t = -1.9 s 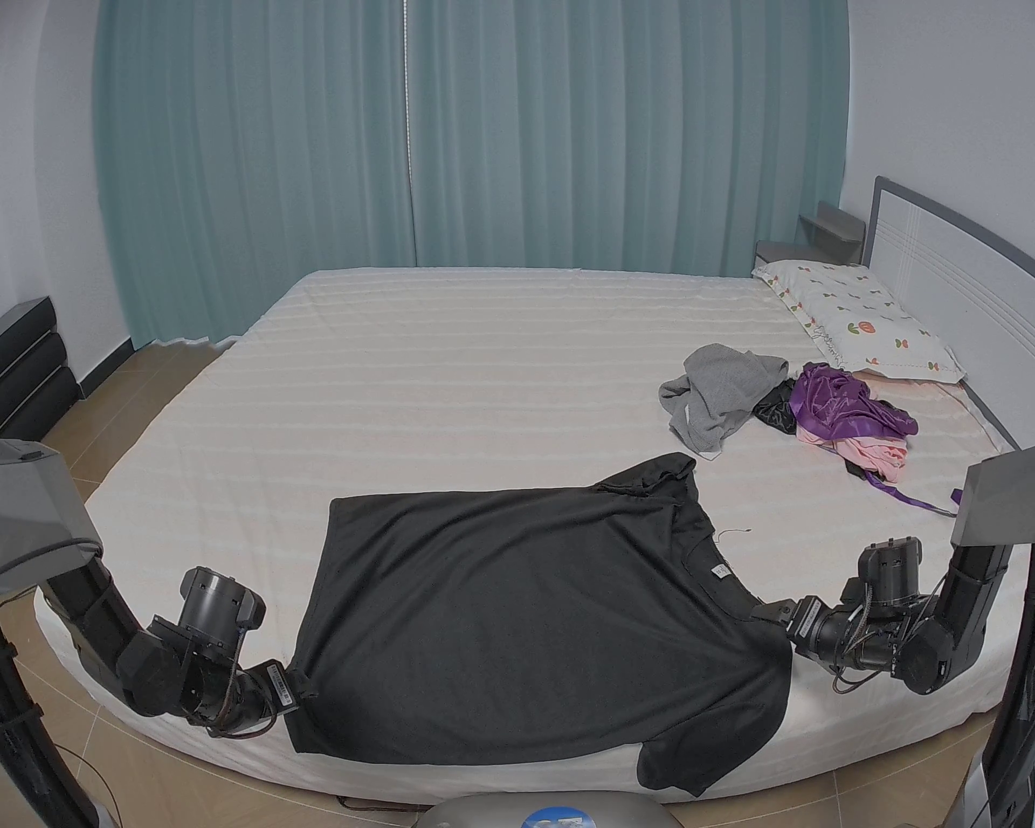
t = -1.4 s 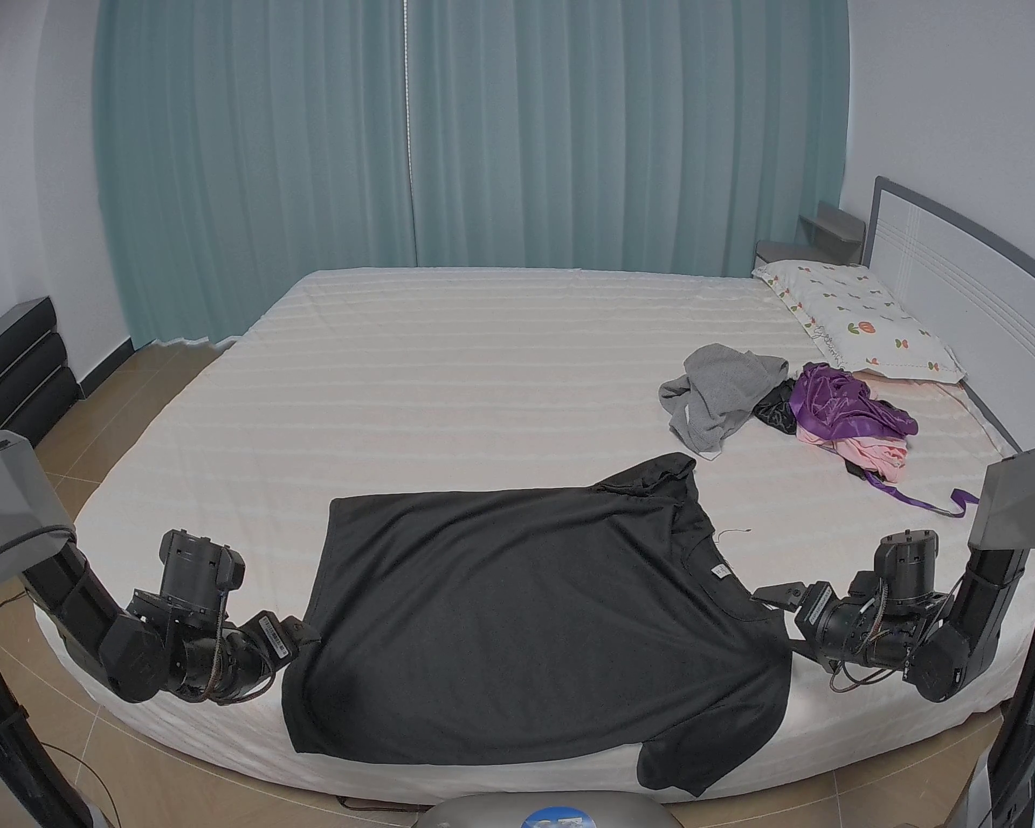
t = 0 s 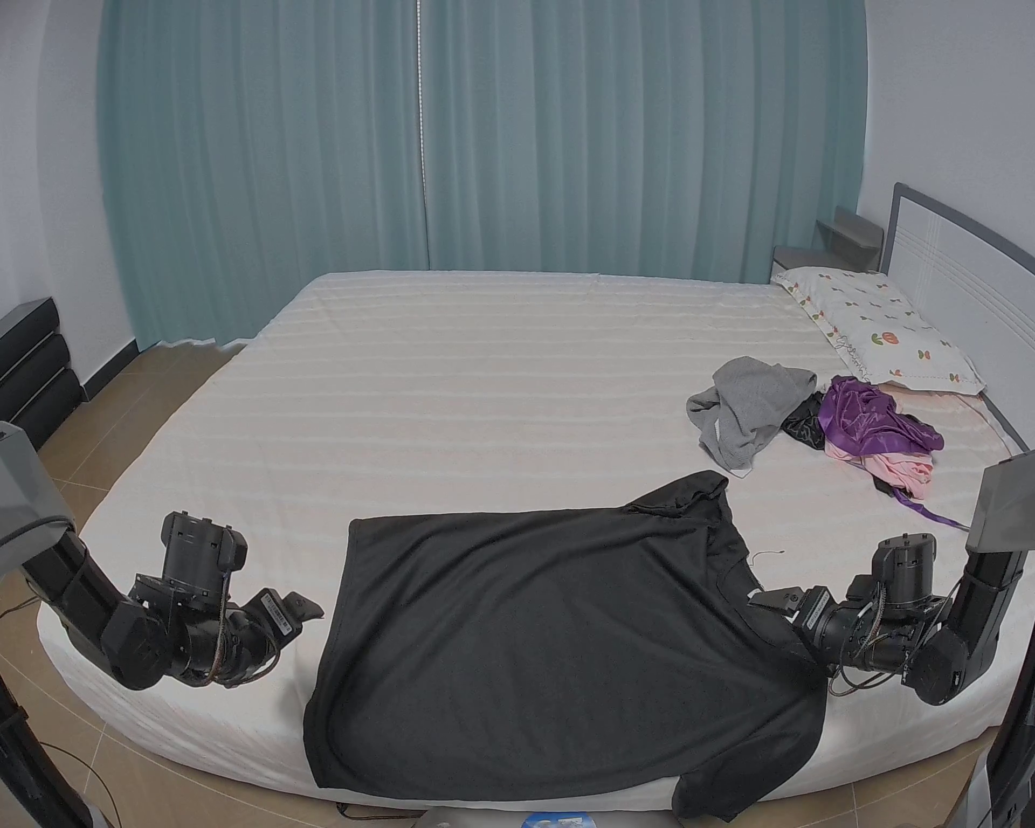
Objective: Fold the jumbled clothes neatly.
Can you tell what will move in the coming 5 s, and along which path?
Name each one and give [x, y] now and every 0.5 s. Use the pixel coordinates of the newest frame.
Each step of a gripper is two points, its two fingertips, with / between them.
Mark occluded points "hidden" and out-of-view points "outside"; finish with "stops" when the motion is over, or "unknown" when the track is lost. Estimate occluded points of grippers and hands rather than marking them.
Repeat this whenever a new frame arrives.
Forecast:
black T-shirt: [572, 657] [572, 661] [572, 663] [572, 663] [571, 662] [567, 657] [558, 649] [546, 644] [531, 641] stops
robot's left gripper: [263, 661]/[319, 614] [287, 601]/[339, 551] [319, 543]/[368, 498] [335, 538]/[382, 498] [357, 532]/[377, 516] [348, 478]/[351, 475] [334, 457]/[336, 454] [308, 444]/[310, 441] [293, 442]/[295, 439] [296, 450]/[298, 448] [297, 454]/[299, 451]
robot's right gripper: [754, 602]/[788, 647] [751, 606]/[785, 651] [750, 607]/[785, 652] [747, 611]/[782, 656] [742, 609]/[777, 653] [724, 575]/[760, 618] [708, 502]/[747, 542] [690, 487]/[737, 514] [672, 484]/[721, 508] [666, 513]/[701, 526] [702, 504]/[705, 505]

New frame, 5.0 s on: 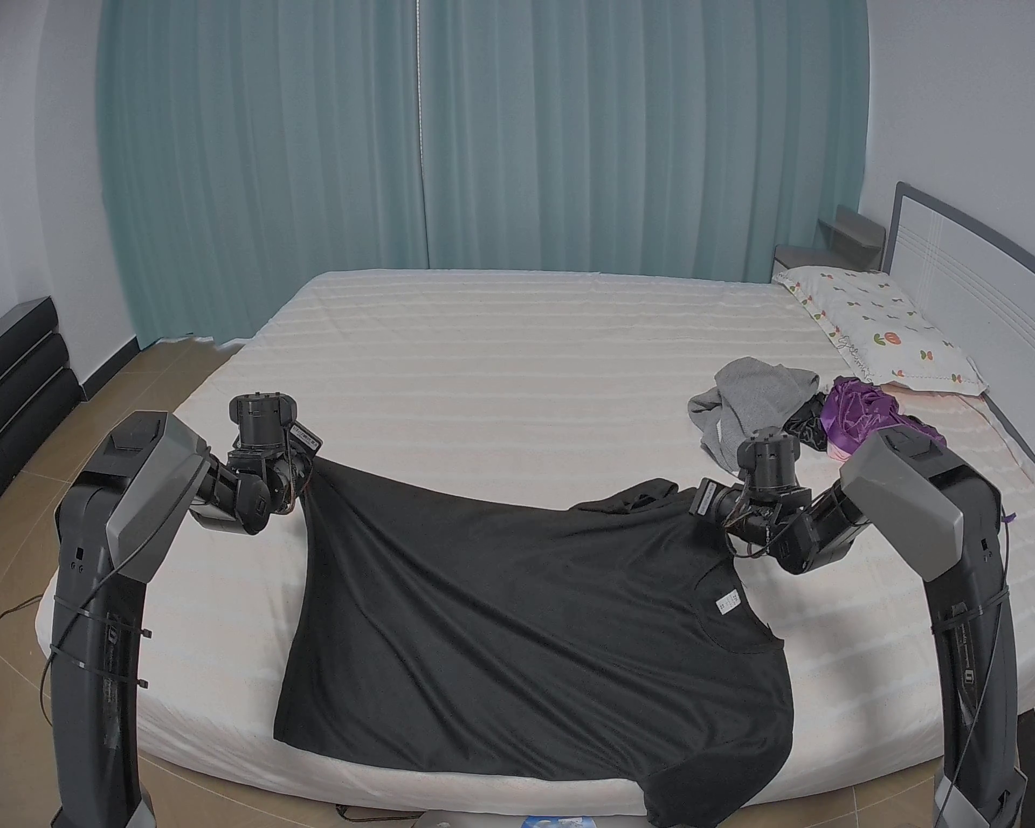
black T-shirt: [532, 639] [551, 605] [554, 586] [553, 592] [551, 610] [551, 616] [551, 616] [551, 616] [551, 612] [550, 595] [540, 592]
robot's left gripper: [297, 455]/[299, 452] [300, 441]/[302, 438] [301, 423]/[303, 420] [315, 445]/[317, 443] [322, 474]/[332, 462] [307, 502]/[344, 458] [307, 526]/[348, 476] [313, 641]/[358, 585] [323, 673]/[368, 617] stops
robot's right gripper: [705, 499]/[708, 501] [739, 413]/[742, 415] [745, 375]/[748, 377] [733, 420]/[736, 421] [704, 450]/[743, 470] [708, 469]/[754, 496] [735, 522]/[777, 561] [767, 585]/[795, 635] [763, 627]/[792, 675] [761, 633]/[790, 680] [759, 635]/[789, 681]

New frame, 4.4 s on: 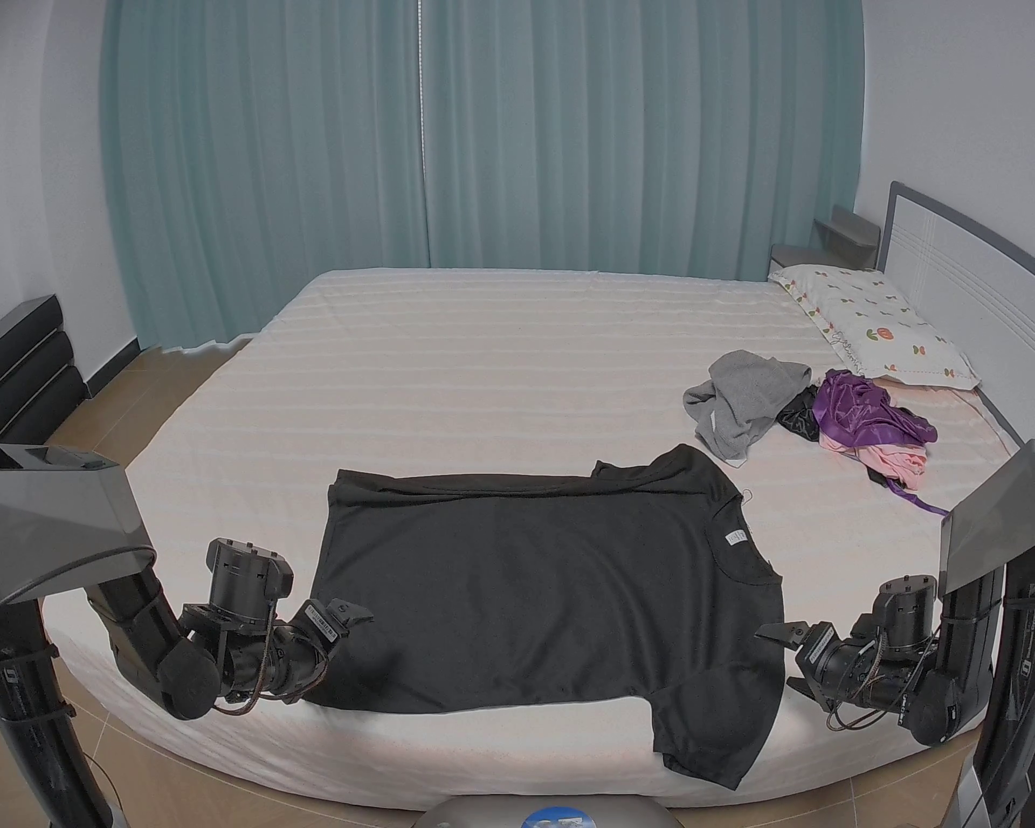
black T-shirt: [551, 595] [542, 593] [533, 590] [525, 589] stops
robot's left gripper: [323, 673]/[368, 618] [326, 670]/[369, 612] [320, 668]/[363, 610] [264, 681]/[317, 641] [253, 682]/[305, 644] [262, 678]/[303, 651] [267, 673]/[270, 671] stops
robot's right gripper: [761, 633]/[790, 680] [759, 635]/[789, 681] [759, 635]/[789, 682] [758, 639]/[789, 684] [755, 646]/[788, 689] [754, 650]/[788, 692] [751, 653]/[785, 695] [732, 651]/[771, 688] [719, 631]/[760, 665] [746, 632]/[749, 634] [743, 597]/[745, 599]

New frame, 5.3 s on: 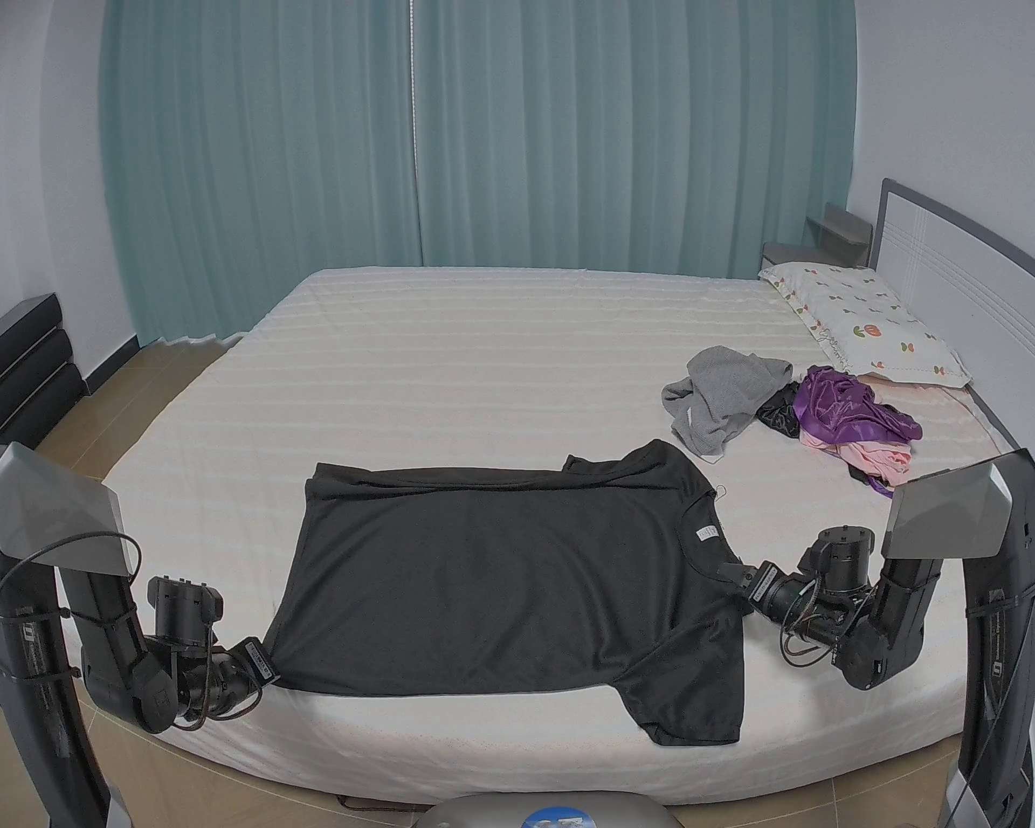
black T-shirt: [519, 584] [519, 584] [519, 584] [519, 584] [521, 584] [524, 590] [529, 613] [532, 634] [534, 652] [535, 657] [534, 641]
robot's left gripper: [264, 673]/[268, 671] [263, 672]/[266, 669] [263, 671]/[266, 669] [263, 672]/[266, 670] [257, 669]/[260, 667] [249, 677]/[252, 675] [243, 703]/[247, 703] [238, 721]/[242, 721] [226, 747]/[230, 748] [216, 771]/[221, 772] [213, 735]/[217, 736]
robot's right gripper: [724, 569]/[755, 596] [722, 623]/[764, 645] [699, 659]/[743, 674] [734, 675]/[736, 676] [763, 677]/[765, 678] [773, 703]/[776, 704] [786, 728]/[789, 728] [796, 753]/[799, 753] [810, 777]/[813, 776] [817, 782]/[820, 781] [822, 755]/[825, 754]

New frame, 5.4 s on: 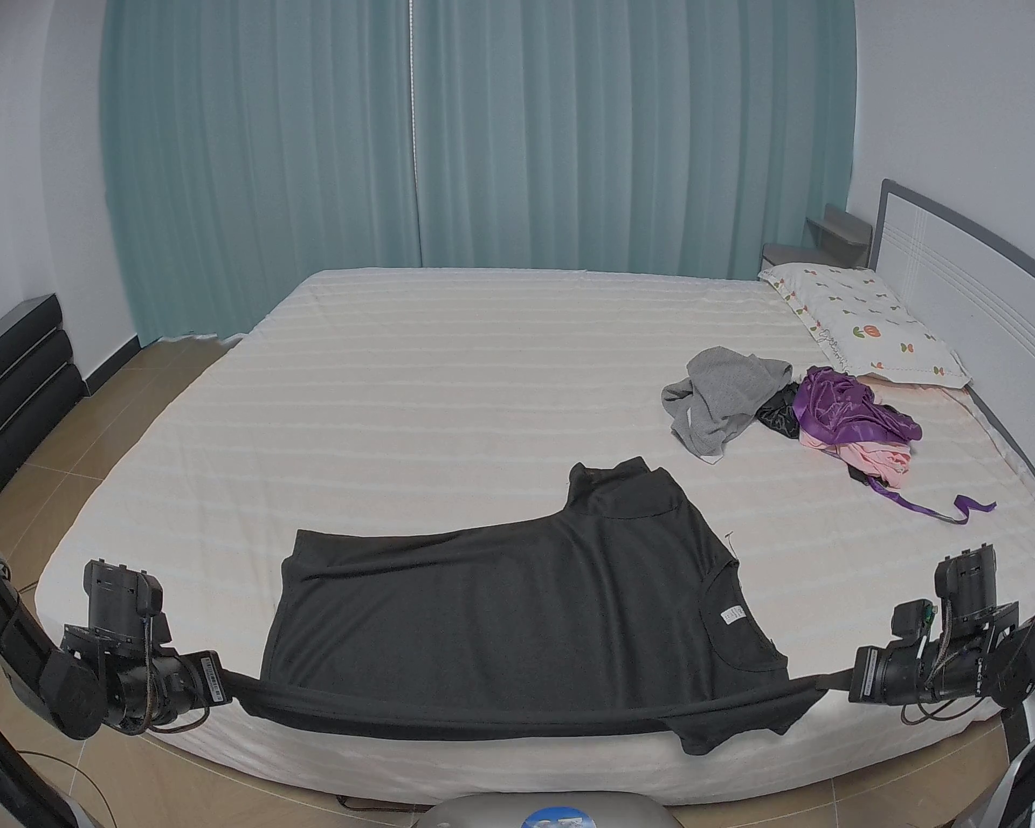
robot's left gripper: [213, 680]/[217, 679] [214, 669]/[218, 668] [226, 647]/[230, 646] [223, 655]/[227, 654] [226, 657]/[230, 656] [244, 643]/[248, 642] [260, 639]/[264, 638] [252, 650]/[290, 636] [234, 649]/[291, 620] [243, 658]/[294, 618] [255, 665]/[304, 623]
robot's right gripper: [821, 682]/[824, 682] [819, 660]/[822, 660] [803, 635]/[806, 636] [809, 673]/[812, 673] [808, 656]/[811, 657] [787, 630]/[790, 631] [761, 622]/[764, 623] [732, 622]/[771, 639] [744, 609]/[786, 635] [745, 630]/[782, 666] [704, 653]/[745, 697]

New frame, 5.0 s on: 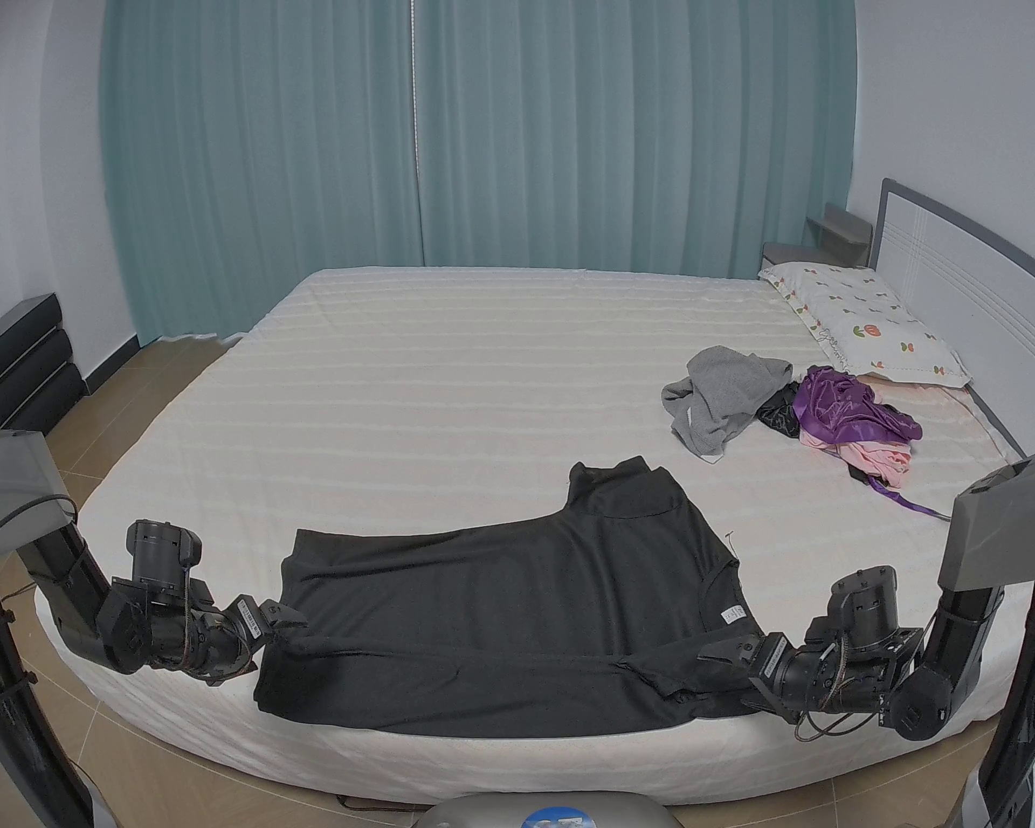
black T-shirt: [532, 621] [531, 604] [530, 593] [530, 592] [530, 592] [530, 592] [530, 592] [530, 592] [530, 592] [531, 597] [532, 610]
robot's right gripper: [704, 653]/[745, 697] [692, 639]/[733, 682] [692, 623]/[731, 667] [684, 630]/[725, 671] [685, 619]/[725, 662] [683, 625]/[726, 666] [698, 638]/[711, 651] [712, 639]/[715, 642] [713, 662]/[717, 665] [714, 630]/[759, 669] [736, 596]/[776, 639]

